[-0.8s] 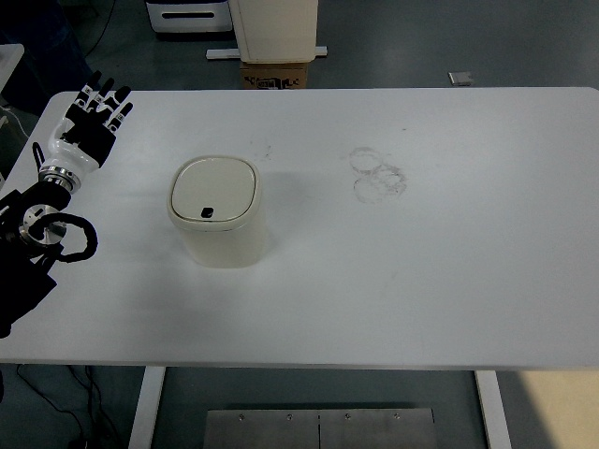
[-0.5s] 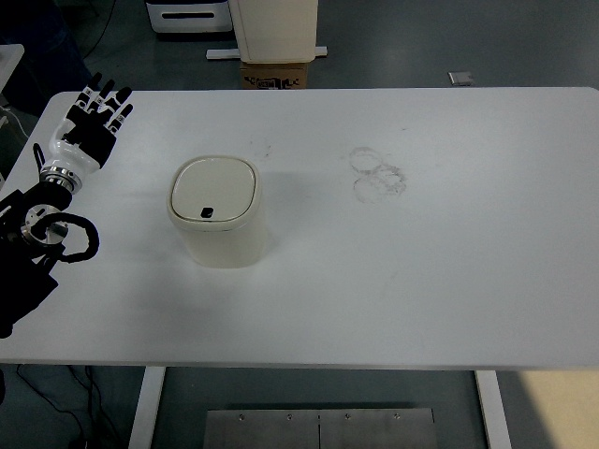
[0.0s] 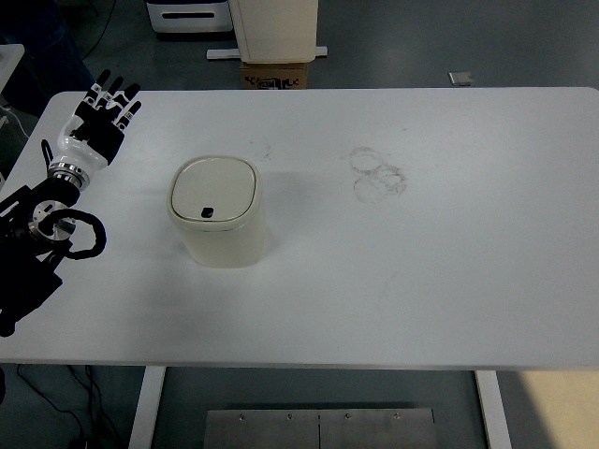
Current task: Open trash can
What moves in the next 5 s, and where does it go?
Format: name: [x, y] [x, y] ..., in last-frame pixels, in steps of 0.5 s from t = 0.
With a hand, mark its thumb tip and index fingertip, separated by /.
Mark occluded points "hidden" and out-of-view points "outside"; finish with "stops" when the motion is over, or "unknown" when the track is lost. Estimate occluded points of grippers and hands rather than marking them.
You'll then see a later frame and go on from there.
left black-and-white robot hand: [137, 86]/[107, 71] [146, 83]/[119, 67] [163, 68]/[140, 52] [176, 88]/[160, 40] [163, 124]/[170, 70] [150, 161]/[180, 100] [145, 189]/[190, 126] [158, 222]/[213, 161] [171, 252]/[232, 193] [169, 263]/[229, 205] [185, 197]/[245, 130]

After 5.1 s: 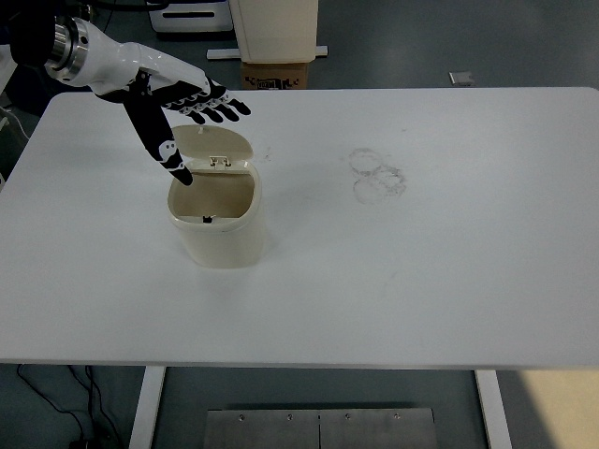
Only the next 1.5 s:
left black-and-white robot hand: [189, 182]/[249, 113] [148, 60]/[156, 31] [115, 16]/[105, 1] [118, 51]/[102, 31]

